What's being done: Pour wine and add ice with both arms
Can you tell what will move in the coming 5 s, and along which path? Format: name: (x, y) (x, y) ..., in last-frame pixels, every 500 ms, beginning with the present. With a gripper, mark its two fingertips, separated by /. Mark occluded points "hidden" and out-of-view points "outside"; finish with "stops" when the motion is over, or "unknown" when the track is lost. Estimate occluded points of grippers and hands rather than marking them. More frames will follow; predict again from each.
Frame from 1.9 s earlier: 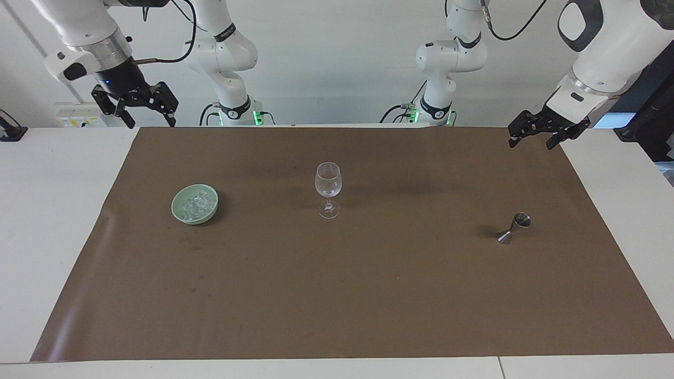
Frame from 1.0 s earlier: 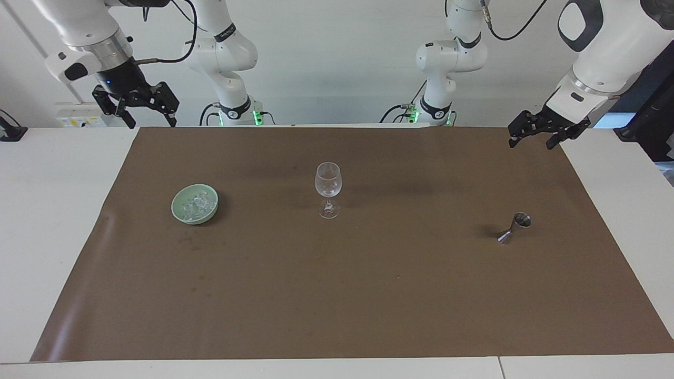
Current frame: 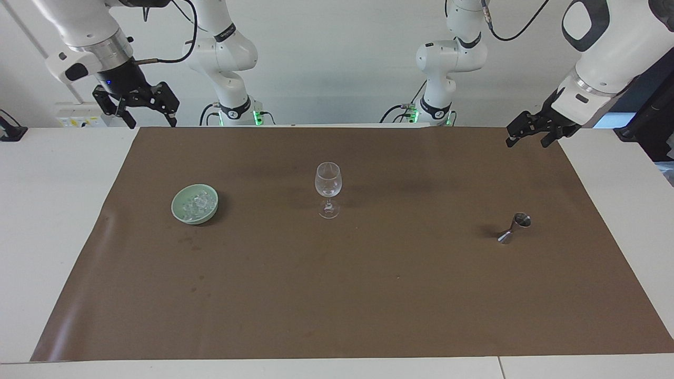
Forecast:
robot's left gripper: (511, 144)/(543, 143) (521, 178)/(533, 163) (559, 218)/(551, 192) (568, 236)/(554, 208) (555, 245)/(537, 218) (533, 239)/(516, 214) (529, 243)/(509, 219) (525, 244)/(504, 221) (526, 243)/(505, 221) (514, 238)/(507, 230) (517, 230)/(511, 225)
robot's right gripper: (134, 126)/(172, 124) (134, 126)/(172, 124) (134, 126)/(172, 124) (134, 126)/(172, 124) (136, 125)/(173, 124) (151, 146)/(186, 144) (168, 175)/(199, 173) (178, 196)/(203, 194) (186, 203)/(209, 201) stops

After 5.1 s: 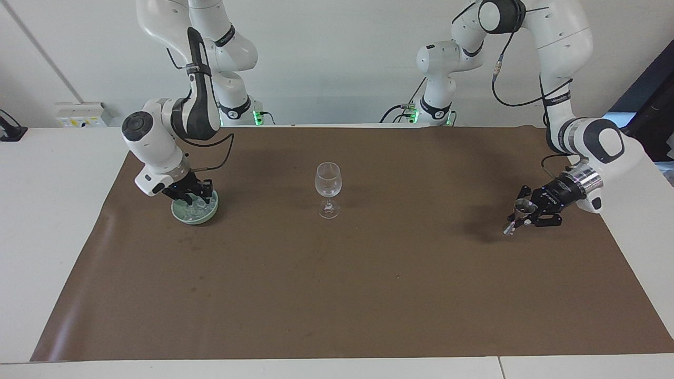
steel jigger: (518, 218) (467, 187) (412, 168) (372, 163) (357, 166) (355, 168) (355, 168) (356, 168) (357, 169) (351, 171) (347, 165)
clear ice cube: (198, 203) (198, 203) (198, 203) (198, 203) (194, 200) (189, 193) (195, 180) (209, 163) (212, 148) stops
robot's left gripper: (516, 226)/(511, 220) (466, 195)/(463, 189) (405, 173)/(404, 167) (365, 171)/(365, 165) (357, 175)/(357, 170) (354, 176)/(354, 171) (355, 177)/(355, 172) (355, 176)/(356, 172) (360, 176)/(361, 172) (351, 179)/(353, 175) (348, 172)/(350, 168)
robot's right gripper: (191, 203)/(207, 202) (194, 203)/(206, 202) (196, 203)/(204, 203) (196, 204)/(204, 203) (192, 202)/(201, 201) (184, 194)/(193, 193) (189, 181)/(200, 179) (205, 162)/(216, 161) (207, 147)/(218, 145) stops

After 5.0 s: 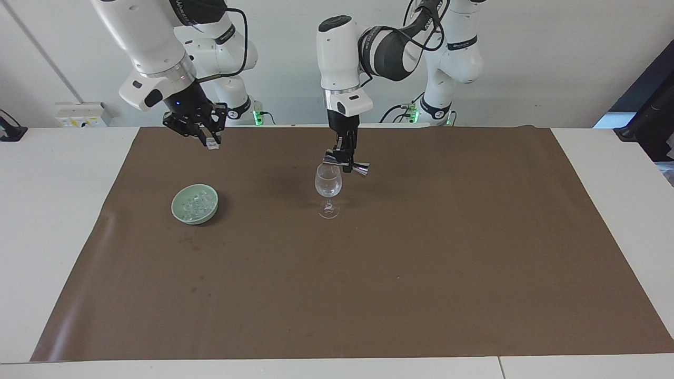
steel jigger: (347, 164) (351, 164) (397, 180) (448, 193) (492, 205) (508, 218) (504, 225) stops
clear ice cube: (212, 143) (221, 142) (275, 138) (316, 148) (326, 167) (326, 171) (328, 181) stops
robot's left gripper: (348, 172)/(350, 168) (351, 172)/(351, 167) (387, 189)/(386, 183) (452, 203)/(449, 197) (489, 214)/(485, 208) (507, 227)/(502, 222) (499, 235)/(495, 229) (512, 239)/(494, 217) (525, 227)/(515, 205) (548, 214)/(550, 197) (552, 192)/(568, 180)
robot's right gripper: (207, 143)/(218, 141) (213, 142)/(224, 140) (257, 139)/(268, 138) (321, 145)/(332, 144) (320, 170)/(330, 169) (322, 169)/(331, 169) (316, 166)/(338, 164) (275, 161)/(310, 162) (193, 150)/(230, 154) (147, 127)/(187, 131) (123, 121)/(161, 122)

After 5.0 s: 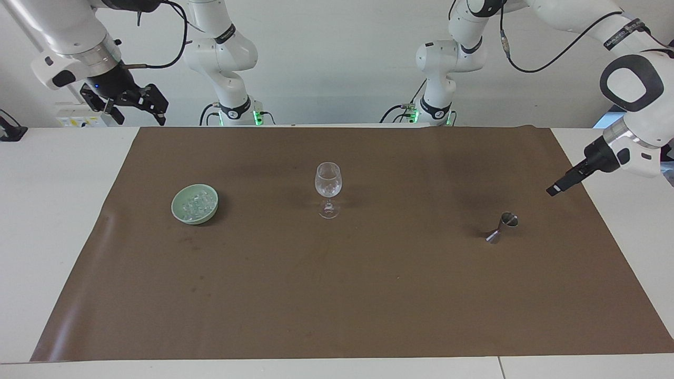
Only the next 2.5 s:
robot's left gripper: (551, 191)/(568, 179) (530, 171)/(559, 166) (511, 144)/(544, 142) (504, 140)/(538, 139) (510, 141)/(544, 139) (512, 140)/(547, 138)

